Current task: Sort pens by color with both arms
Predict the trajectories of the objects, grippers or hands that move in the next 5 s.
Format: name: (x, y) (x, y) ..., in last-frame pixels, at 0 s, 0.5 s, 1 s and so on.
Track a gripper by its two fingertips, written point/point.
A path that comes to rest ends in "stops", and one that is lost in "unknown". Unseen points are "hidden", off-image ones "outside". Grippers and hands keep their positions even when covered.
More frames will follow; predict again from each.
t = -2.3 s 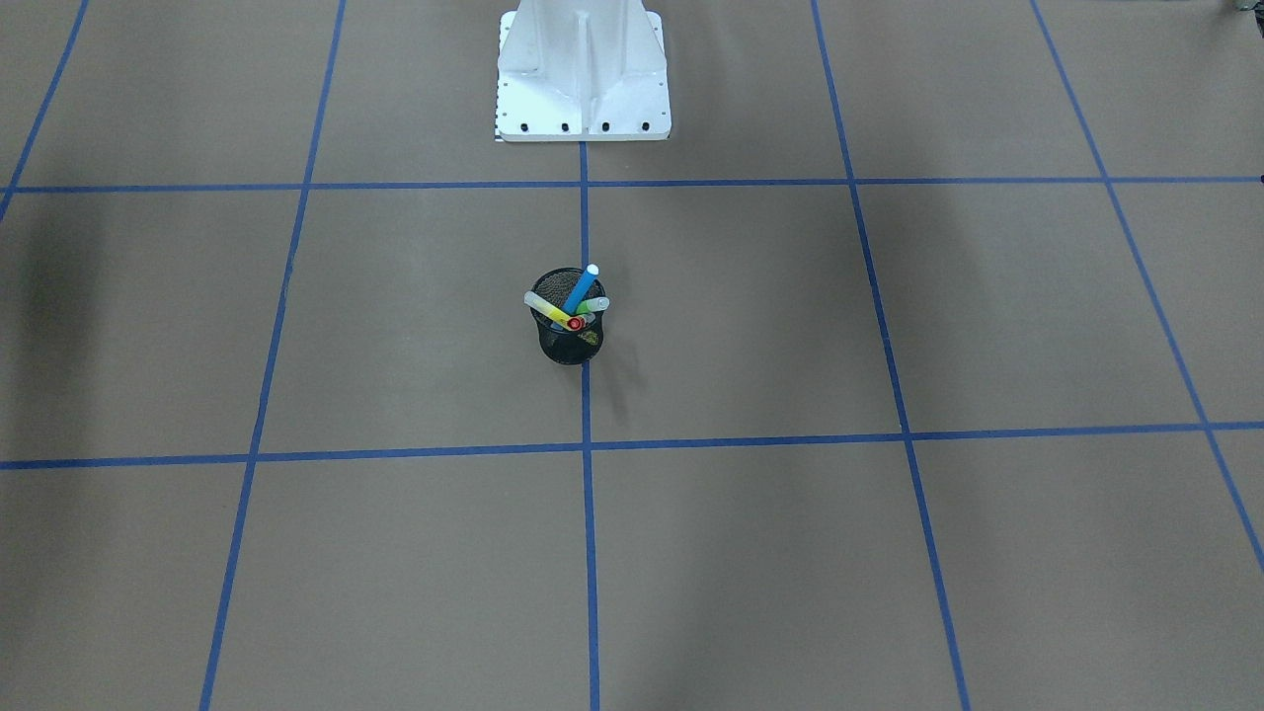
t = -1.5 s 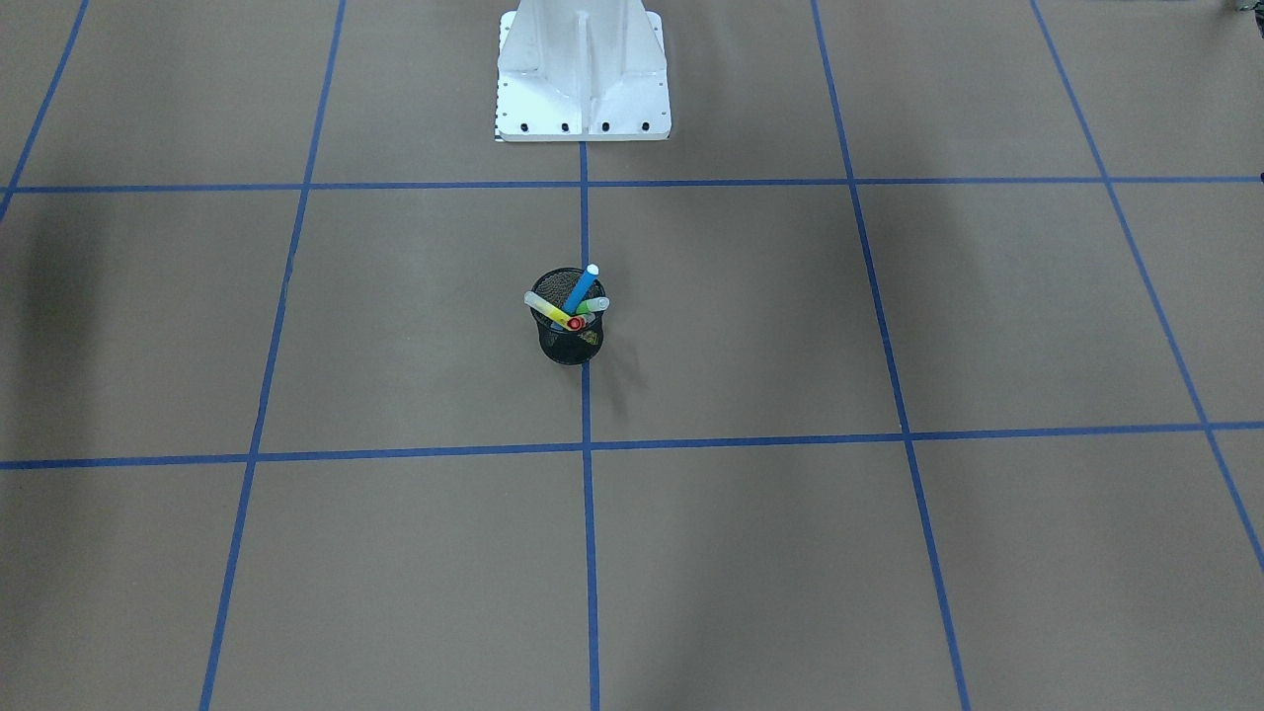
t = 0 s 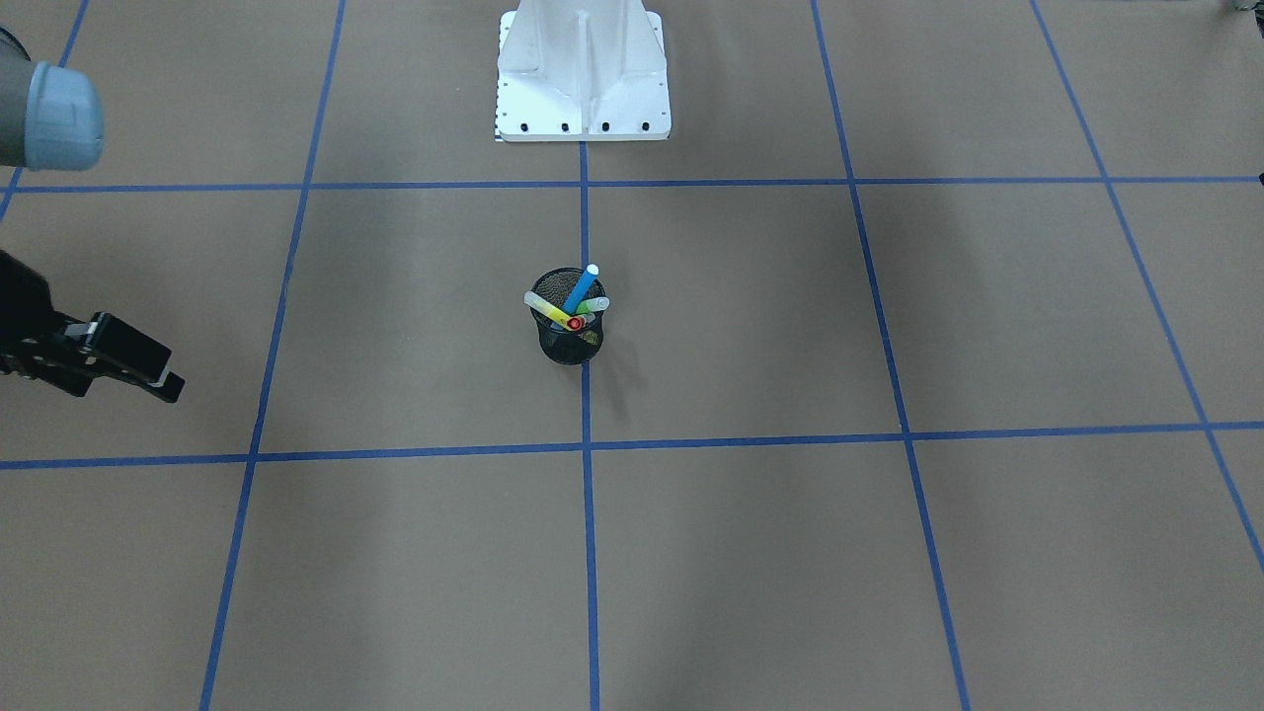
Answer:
robot's right gripper: (172, 395)/(87, 390) (331, 344)/(249, 334) (442, 288)/(357, 275) (533, 270)/(454, 249) (583, 293)/(510, 268) (604, 279)/(539, 252) (605, 270)/(552, 243) stops

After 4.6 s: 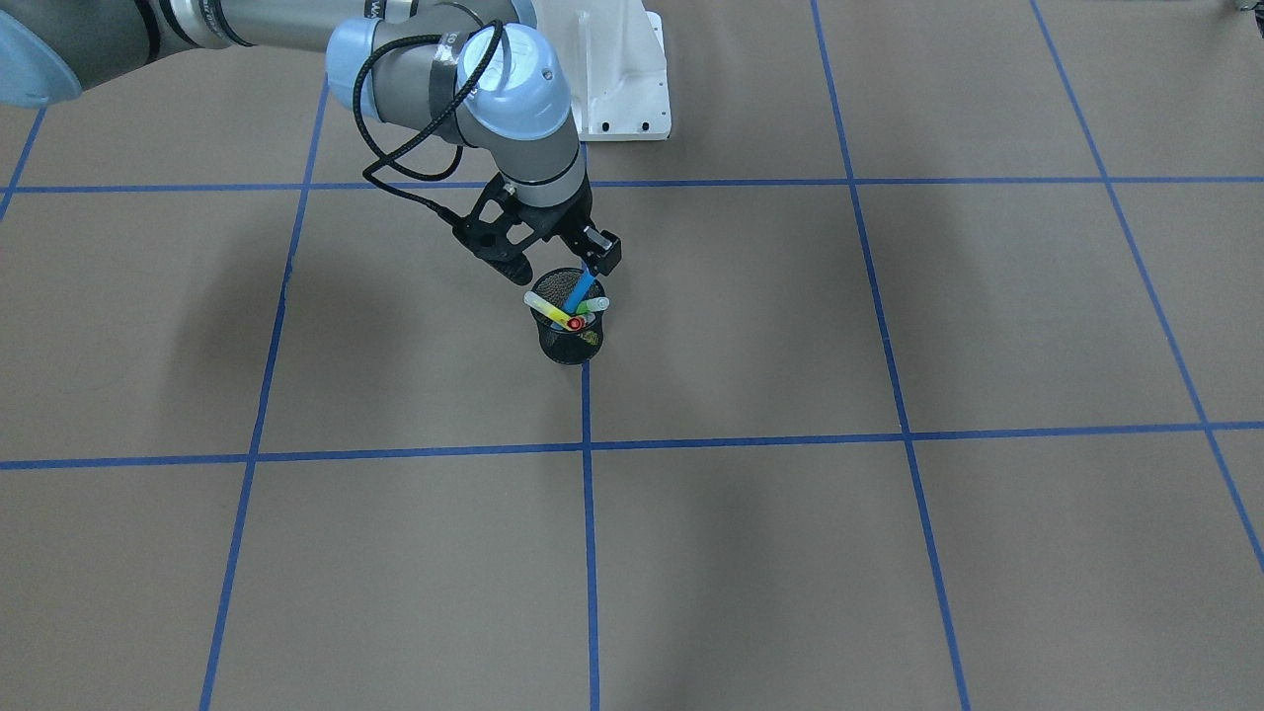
robot's right gripper: (596, 271)/(552, 240) (597, 273)/(553, 242) (599, 280)/(555, 248) (603, 284)/(560, 253) (612, 293)/(573, 265) (611, 290)/(574, 263) (610, 285)/(576, 261) (604, 289)/(572, 266) stops

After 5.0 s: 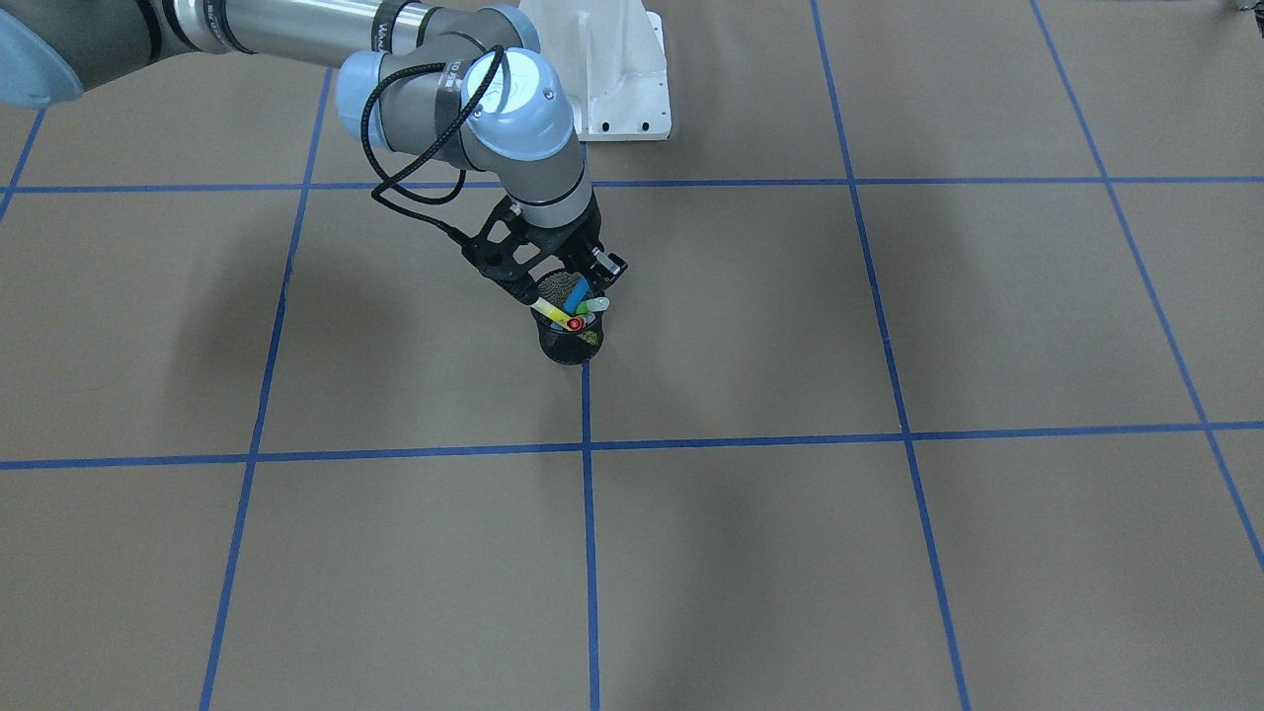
blue marker pen: (571, 302) (568, 301) (565, 300) (564, 299) (562, 296) (557, 284) (552, 265) (545, 240) (521, 263) (488, 313) (485, 404)
robot's right gripper: (598, 287)/(576, 271) (594, 286)/(575, 272) (585, 278)/(568, 265) (582, 277)/(567, 266) (580, 275)/(570, 267) (578, 252)/(567, 244) (574, 223)/(563, 215) (566, 200)/(555, 192) (549, 201)/(538, 193) (505, 263)/(490, 257) (489, 345)/(472, 341)

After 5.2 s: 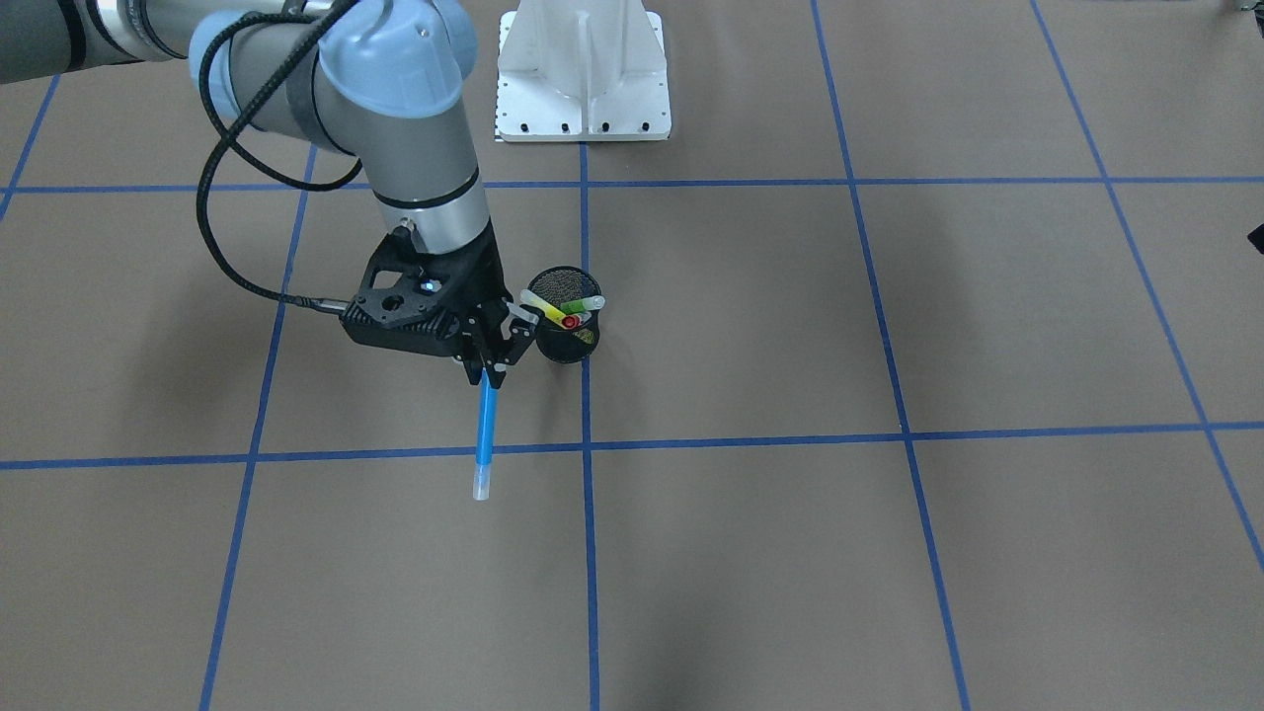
blue marker pen: (484, 436) (487, 458) (489, 480) stops
robot's left gripper: outside/(1255, 247) (1209, 259)/(1143, 268) (1182, 261)/(1115, 271) (1176, 263)/(1109, 273) (1163, 261)/(1097, 273) (1047, 269)/(984, 299) (888, 305)/(829, 354) (756, 337)/(695, 390) (685, 352)/(604, 387) (632, 361)/(547, 382) (629, 358)/(550, 369)
robot's right gripper: (496, 382)/(480, 379) (497, 437)/(481, 436) (495, 442)/(480, 442) (499, 439)/(480, 438) (510, 435)/(441, 436) (417, 444)/(334, 453) (305, 468)/(218, 480) (269, 471)/(181, 481) (265, 472)/(177, 483) stops

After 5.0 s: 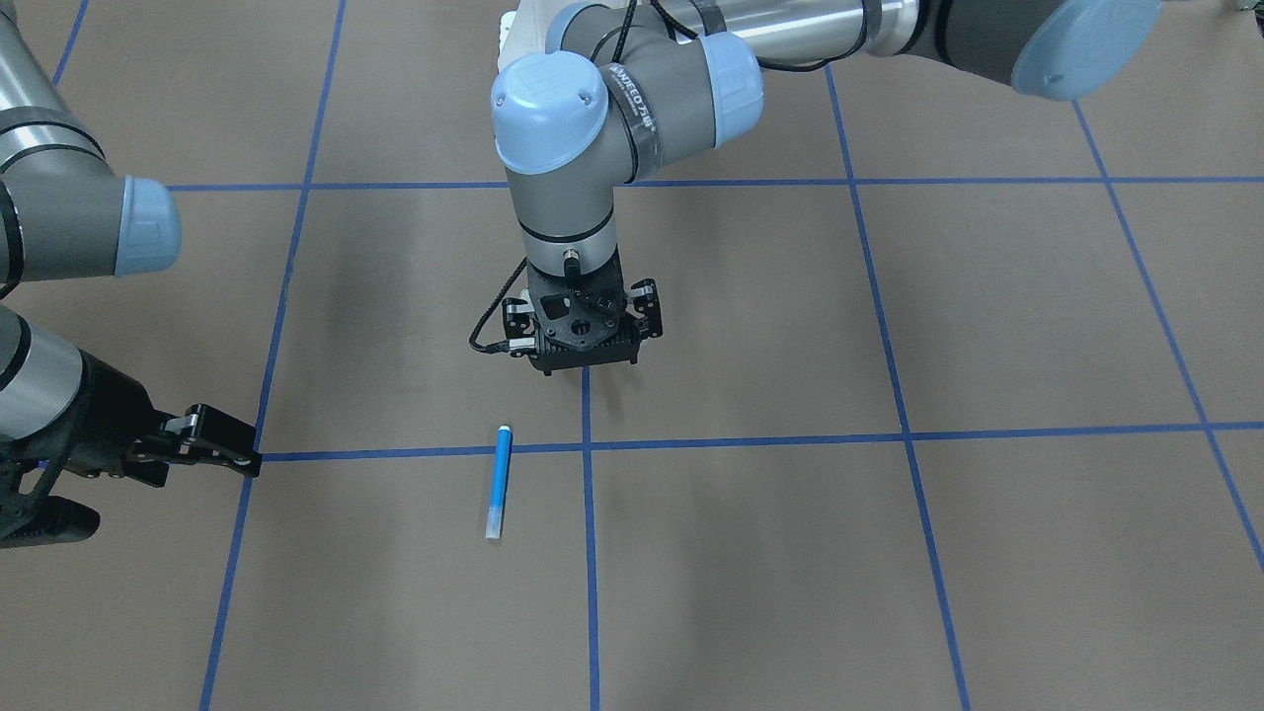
robot's left gripper: (628, 358)/(550, 368) (608, 343)/(540, 349) (609, 330)/(550, 335) (591, 320)/(543, 327) (585, 317)/(541, 323) (581, 319)/(546, 324) (587, 327)/(552, 332) (591, 331)/(559, 336) (594, 335)/(566, 339) (597, 337)/(574, 341) (595, 338)/(583, 340)

